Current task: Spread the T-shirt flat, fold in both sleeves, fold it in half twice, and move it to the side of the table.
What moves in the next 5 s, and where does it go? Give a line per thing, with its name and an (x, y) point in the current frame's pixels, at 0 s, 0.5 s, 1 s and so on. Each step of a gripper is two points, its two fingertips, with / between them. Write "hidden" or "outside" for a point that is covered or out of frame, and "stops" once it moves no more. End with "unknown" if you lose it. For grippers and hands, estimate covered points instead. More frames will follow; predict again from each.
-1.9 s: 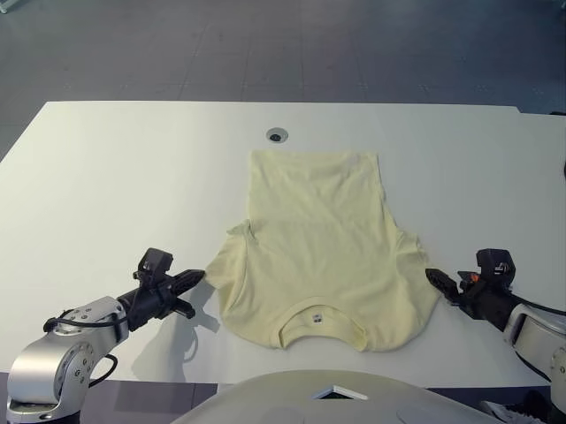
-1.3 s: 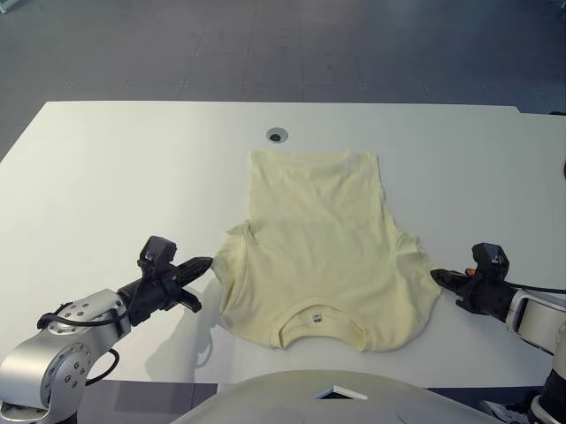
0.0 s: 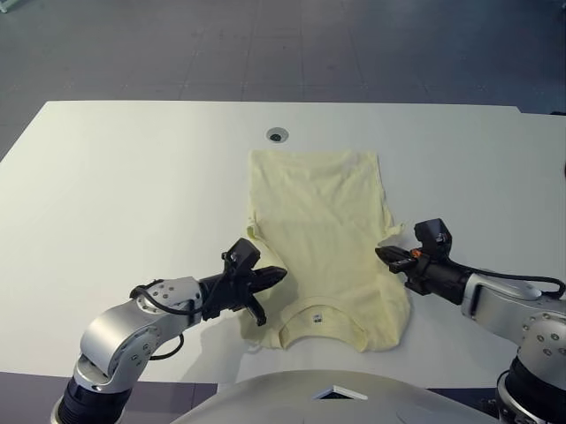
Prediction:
left gripper: (287, 270)/(286, 273) (291, 271)/(294, 276) (257, 238)/(273, 261) (234, 231)/(256, 272) (237, 249)/(257, 297) (237, 247)/(257, 296) (240, 252)/(254, 301) (248, 265)/(253, 315) (256, 278)/(251, 328) (257, 289)/(250, 325) (257, 309)/(251, 325)
right gripper: (375, 249)/(376, 252) (351, 253)/(348, 256) (399, 234)/(378, 248) (426, 242)/(400, 265) (410, 265)/(388, 302) (392, 269)/(369, 315) (386, 273)/(370, 322) (384, 280)/(381, 332) (382, 287)/(392, 342) (379, 287)/(391, 342) (372, 294)/(386, 345)

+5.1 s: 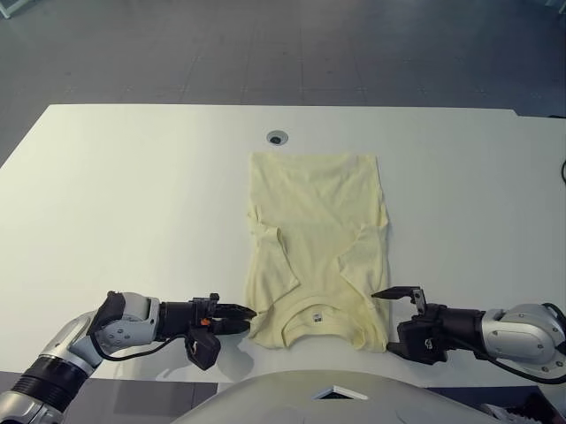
pale yellow T-shirt: (317, 252) (317, 252) (317, 252) (316, 253) (315, 253) (314, 271) (315, 281) (318, 253) (320, 268) (321, 295) (317, 307)
left gripper: (257, 314)/(251, 325) (261, 307)/(252, 325) (262, 310)/(254, 323) (256, 313)/(252, 320) (248, 310)/(244, 316) (238, 324)/(235, 331) (228, 321)/(225, 329) (244, 269)/(242, 277) (226, 282)/(223, 293) (210, 311)/(206, 324) (223, 329)/(220, 343)
right gripper: (371, 296)/(386, 345) (373, 315)/(385, 342) (377, 326)/(385, 337) (381, 319)/(387, 327) (386, 305)/(392, 314) (399, 320)/(406, 330) (410, 322)/(418, 333) (405, 264)/(412, 276) (427, 270)/(435, 285) (446, 298)/(457, 316) (427, 339)/(439, 359)

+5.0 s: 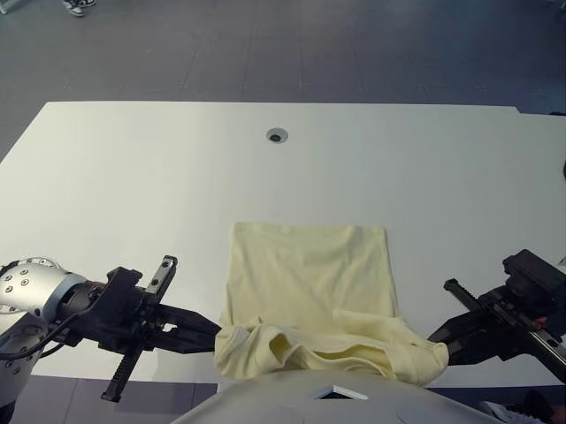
pale yellow T-shirt: (317, 307) (313, 299) (312, 299) (313, 286) (316, 278) (317, 276) (317, 275) (317, 272) (314, 261) (320, 256) (325, 253)
left gripper: (223, 329)/(220, 343) (238, 281)/(236, 292) (254, 261)/(252, 271) (249, 227)/(249, 235) (250, 228)/(252, 236) (251, 208)/(257, 225) (282, 198)/(288, 220) (293, 238)/(293, 244) (286, 222)/(286, 226) (286, 211)/(287, 219) (287, 217)/(290, 226)
right gripper: (427, 339)/(439, 359) (391, 280)/(397, 294) (380, 256)/(383, 269) (376, 230)/(374, 240) (373, 222)/(370, 229) (362, 204)/(362, 209) (358, 205)/(355, 215) (348, 242)/(348, 248) (349, 236)/(347, 244) (351, 221)/(347, 232) (351, 211)/(348, 222)

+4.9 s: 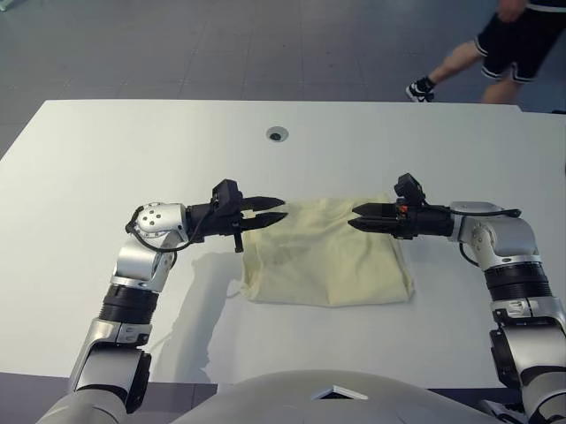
pale yellow T-shirt: (325, 253) (325, 253) (314, 254) (313, 254) (313, 254) (312, 250) (312, 249) (313, 252) (314, 252) (315, 253) (312, 257)
left gripper: (286, 202)/(288, 214) (294, 274)/(294, 276) (280, 278)/(280, 281) (281, 239)/(282, 254) (271, 192)/(281, 222) (263, 173)/(279, 210) (260, 181)/(274, 222) (267, 205)/(275, 253) (267, 225)/(269, 274) (267, 229)/(260, 273) (272, 215)/(254, 248)
right gripper: (352, 209)/(348, 222) (348, 218)/(348, 222) (355, 208)/(356, 211) (357, 196)/(357, 200) (370, 266)/(370, 268) (377, 289)/(377, 292) (374, 268)/(374, 271) (367, 231)/(368, 234) (362, 213)/(363, 216) (359, 222)/(359, 225) (355, 254)/(356, 257)

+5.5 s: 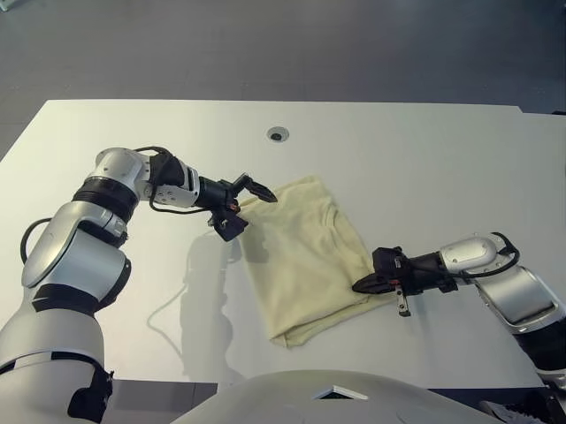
pale yellow T-shirt: (309, 261) (299, 251) (295, 246) stops
left gripper: (278, 201)/(249, 223) (278, 173)/(254, 194) (283, 195)/(266, 225) (290, 241)/(278, 284) (287, 246)/(276, 291) (283, 231)/(277, 279) (252, 230)/(250, 280) (230, 252)/(225, 299) (234, 256)/(225, 302) (241, 252)/(230, 298) (250, 252)/(239, 296)
right gripper: (352, 286)/(353, 290) (336, 277)/(336, 280) (326, 235)/(327, 237) (324, 183)/(325, 186) (333, 177)/(334, 181) (341, 159)/(340, 163) (370, 217)/(366, 242) (372, 262)/(374, 309) (354, 265)/(359, 317) (337, 264)/(344, 312) (335, 268)/(341, 305)

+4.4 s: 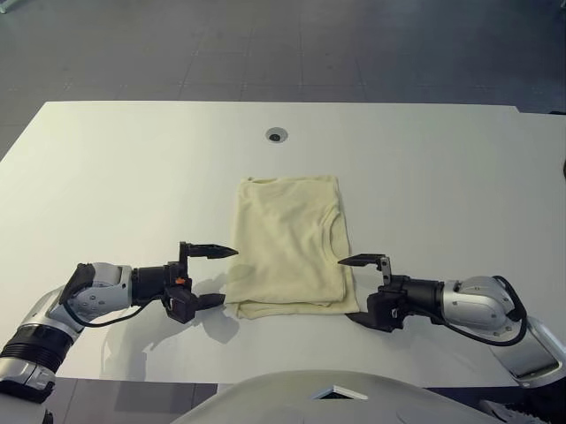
pale yellow T-shirt: (293, 248) (293, 247) (294, 246) (295, 246) (297, 248) (298, 267) (302, 284) (306, 298) (306, 313) (311, 307) (310, 291)
left gripper: (239, 253)/(228, 299) (248, 252)/(237, 296) (253, 261)/(243, 296) (256, 278)/(247, 297) (258, 296)/(251, 301) (254, 318)/(247, 324) (250, 332)/(242, 340) (243, 332)/(235, 341) (235, 349)/(228, 360) (239, 306)/(236, 319) (241, 272)/(247, 286)
right gripper: (338, 262)/(345, 314) (335, 267)/(342, 307) (336, 273)/(342, 302) (340, 281)/(346, 298) (344, 289)/(350, 296) (353, 305)/(358, 313) (364, 322)/(368, 331) (380, 339)/(380, 352) (388, 342)/(389, 358) (376, 302)/(375, 316) (363, 252)/(360, 263)

